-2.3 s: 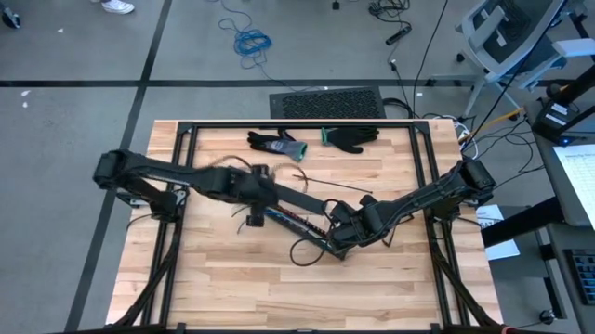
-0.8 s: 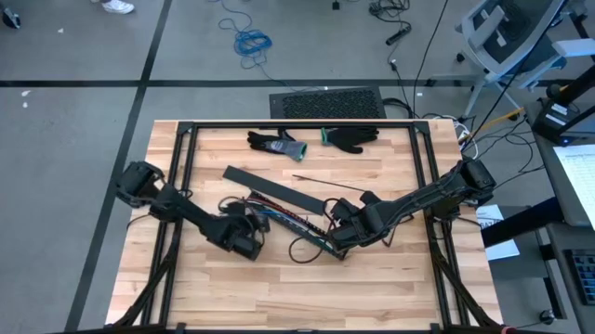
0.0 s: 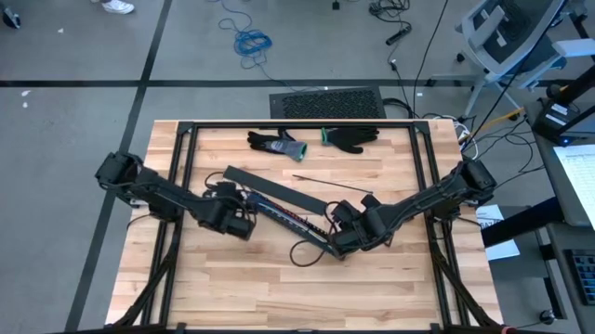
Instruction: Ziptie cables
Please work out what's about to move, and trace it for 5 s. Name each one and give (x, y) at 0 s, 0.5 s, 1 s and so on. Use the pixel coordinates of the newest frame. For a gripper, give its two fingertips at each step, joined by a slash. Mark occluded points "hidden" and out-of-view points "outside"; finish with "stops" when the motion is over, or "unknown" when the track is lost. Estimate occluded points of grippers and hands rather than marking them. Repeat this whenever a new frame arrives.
black slotted cable duct: (297, 226) (297, 226) (297, 226) (297, 226) (297, 226) (297, 226) (295, 229) (292, 236) stops
bundle of multicolored cables: (285, 216) (285, 217) (285, 217) (285, 217) (285, 217) (285, 217) (283, 222) (278, 232) (277, 238) stops
robot's left gripper: (241, 190)/(241, 190) (229, 196)/(229, 196) (220, 208)/(220, 208) (244, 213)/(244, 213) (248, 190)/(248, 190) (268, 187)/(268, 187) (263, 201)/(263, 201) (257, 223)/(257, 223) (258, 214)/(258, 214) (236, 147)/(236, 147) (228, 145)/(228, 145)
robot's right gripper: (345, 219)/(345, 219) (347, 228)/(347, 228) (352, 236)/(352, 236) (365, 258)/(365, 258) (332, 234)/(333, 233) (325, 242)/(327, 242) (345, 241)/(345, 241) (349, 239)/(349, 239) (353, 229)/(353, 229) (326, 177)/(327, 177) (279, 139)/(279, 139)

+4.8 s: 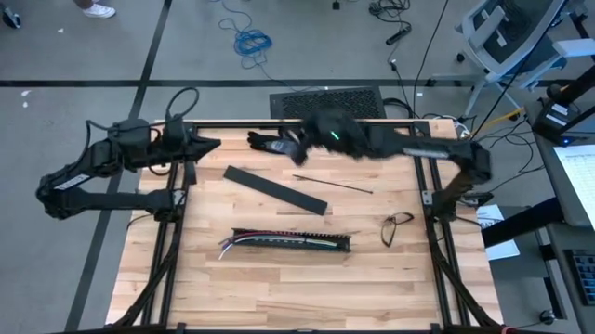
flat black duct cover: (275, 190) (275, 190) (275, 190) (275, 190) (275, 190) (282, 193) (297, 199) (293, 195) stops
robot's left gripper: (225, 144)/(225, 144) (228, 142)/(228, 142) (224, 135)/(224, 135) (201, 118)/(201, 118) (201, 118)/(201, 118) (203, 118)/(203, 118) (207, 119)/(207, 119) stops
robot's right gripper: (290, 128)/(290, 128) (267, 157)/(267, 157) (267, 178)/(270, 168) (267, 184)/(275, 170) (259, 183)/(270, 172) (266, 188)/(275, 174) (288, 199)/(295, 184) (276, 201)/(282, 185) (269, 194)/(276, 178) (280, 197)/(287, 182) (283, 197)/(289, 185)

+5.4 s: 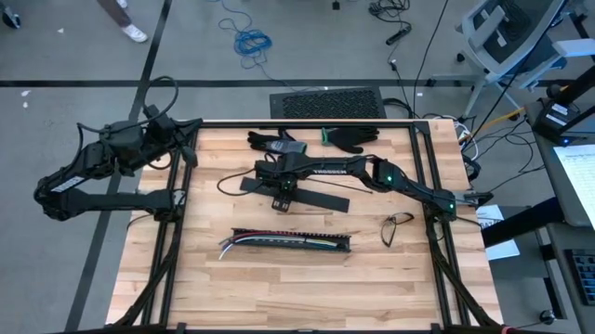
flat black duct cover: (295, 195) (298, 189) (301, 182) stops
robot's left gripper: (208, 121)/(208, 121) (208, 121)/(208, 121) (208, 121)/(208, 121) (213, 129)/(213, 129) (226, 143)/(226, 143) (280, 165)/(280, 165) (284, 243)/(284, 243) (246, 282)/(246, 282) (247, 269)/(247, 269) (251, 245)/(251, 245) (248, 229)/(248, 229)
robot's right gripper: (285, 200)/(289, 190) (287, 197)/(290, 188) (289, 192)/(290, 188) (306, 171)/(308, 163) (317, 170)/(317, 167) (330, 175)/(330, 175) (371, 198)/(371, 198) (339, 212)/(339, 212) (335, 223)/(335, 223) (336, 227)/(336, 227) (336, 254)/(336, 254)

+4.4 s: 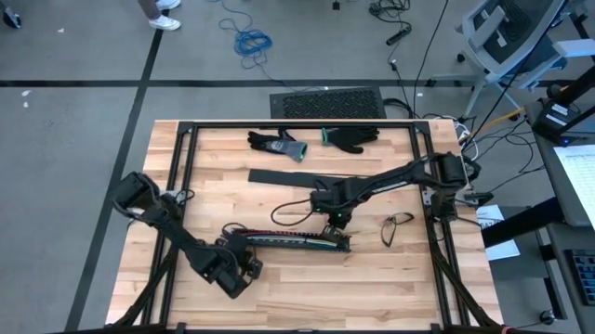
black slotted cable duct: (291, 240) (292, 239) (292, 237) (293, 235) (293, 233) (293, 233) (288, 235) (283, 238) (282, 237) (281, 235) (276, 231)
bundle of multicolored cables: (277, 238) (281, 232) (285, 227) (289, 223) (292, 219) (292, 219) (288, 221) (284, 224) stops
looped black zip tie: (305, 240) (303, 245) (298, 243) (293, 242) (289, 240) (291, 241) (297, 245) (301, 251) (294, 251) (275, 247) (264, 241)
robot's left gripper: (252, 250)/(252, 250) (249, 233)/(249, 233) (255, 207)/(255, 207) (266, 214)/(266, 214) (264, 241)/(264, 241) (326, 231)/(326, 231) (323, 259)/(323, 259) (320, 261)/(320, 261) (308, 273)/(308, 273) (283, 282)/(283, 282) (254, 265)/(254, 265)
robot's right gripper: (336, 226)/(336, 226) (336, 246)/(336, 246) (315, 278)/(315, 278) (303, 285)/(303, 285) (322, 211)/(322, 211) (303, 168)/(303, 168) (282, 173)/(282, 173) (267, 197)/(267, 197) (281, 190)/(281, 190) (301, 200)/(301, 200) (320, 214)/(320, 214)

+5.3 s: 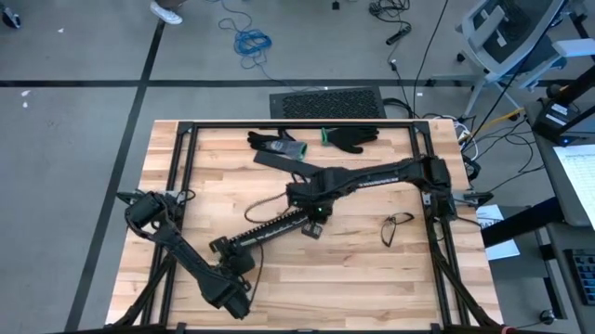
robot's left gripper: (239, 255)/(239, 255) (245, 260)/(245, 260) (233, 255)/(233, 255) (219, 241)/(219, 241) (217, 246)/(217, 246) (198, 237)/(198, 237) (209, 167)/(209, 167) (260, 159)/(260, 159) (267, 165)/(267, 165) stops
robot's right gripper: (318, 220)/(318, 220) (299, 189)/(299, 189) (310, 200)/(310, 200) (318, 220)/(318, 220) (320, 212)/(320, 212) (334, 166)/(334, 166) (321, 133)/(321, 133) (312, 149)/(313, 145) (300, 172)/(305, 162) (301, 176)/(305, 165) (305, 169)/(308, 158)

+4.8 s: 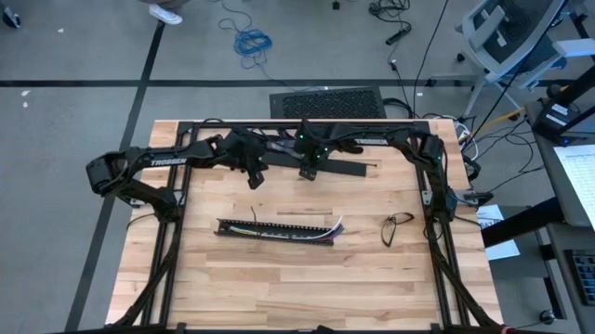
robot's left gripper: (267, 168)/(267, 168) (267, 169)/(267, 169) (266, 170)/(266, 170) (264, 174)/(264, 174) (263, 177)/(263, 177) (263, 183)/(263, 183) stops

